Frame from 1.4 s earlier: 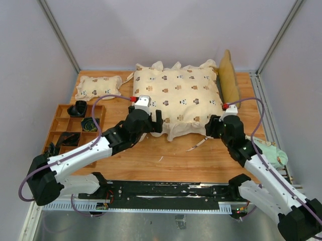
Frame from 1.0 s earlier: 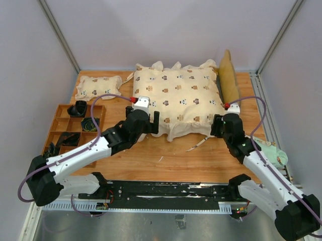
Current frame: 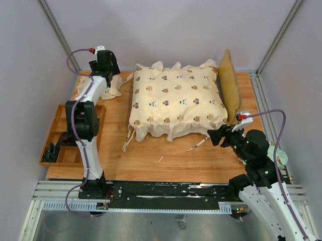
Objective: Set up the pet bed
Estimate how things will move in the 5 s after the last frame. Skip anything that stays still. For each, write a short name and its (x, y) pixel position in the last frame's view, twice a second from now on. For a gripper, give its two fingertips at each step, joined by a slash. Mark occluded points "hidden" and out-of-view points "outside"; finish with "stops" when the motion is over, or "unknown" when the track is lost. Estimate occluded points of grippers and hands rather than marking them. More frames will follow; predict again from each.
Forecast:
small cream patterned pillow: (99, 87) (99, 87) (99, 87) (99, 87) (99, 85) (99, 70) (129, 76) (169, 91) (178, 93) stops
robot's left gripper: (100, 74)/(113, 69) (102, 85)/(112, 80) (103, 77)/(103, 77) (94, 75)/(107, 69) (102, 88)/(108, 85) (102, 77)/(102, 77) (139, 64)/(139, 64) (171, 87)/(178, 92) (147, 83)/(165, 89) (128, 106)/(146, 114) (124, 109)/(141, 118)
robot's right gripper: (208, 130)/(219, 128) (208, 128)/(219, 126) (213, 124)/(224, 122) (210, 126)/(220, 124) (208, 125)/(219, 123) (207, 125)/(217, 123) (203, 125)/(213, 124) (205, 124)/(215, 122) (193, 110)/(203, 108) (171, 89)/(184, 84) (175, 87)/(175, 87)

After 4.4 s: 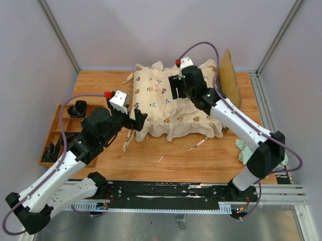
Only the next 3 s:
small cream patterned pillow: (178, 93) (178, 92) (196, 90) (206, 88) (209, 88) (210, 90) (210, 91)
robot's left gripper: (130, 106)/(147, 113) (124, 109)/(142, 118) (123, 109)/(141, 118) (124, 109)/(142, 118) (125, 110)/(143, 118) (126, 110)/(144, 119) (124, 110)/(143, 116)
robot's right gripper: (173, 90)/(185, 86) (174, 89)/(175, 88) (194, 75)/(194, 75) (208, 83)/(208, 83) (211, 83)/(211, 83) (213, 82)/(213, 82) (208, 84)/(221, 83)

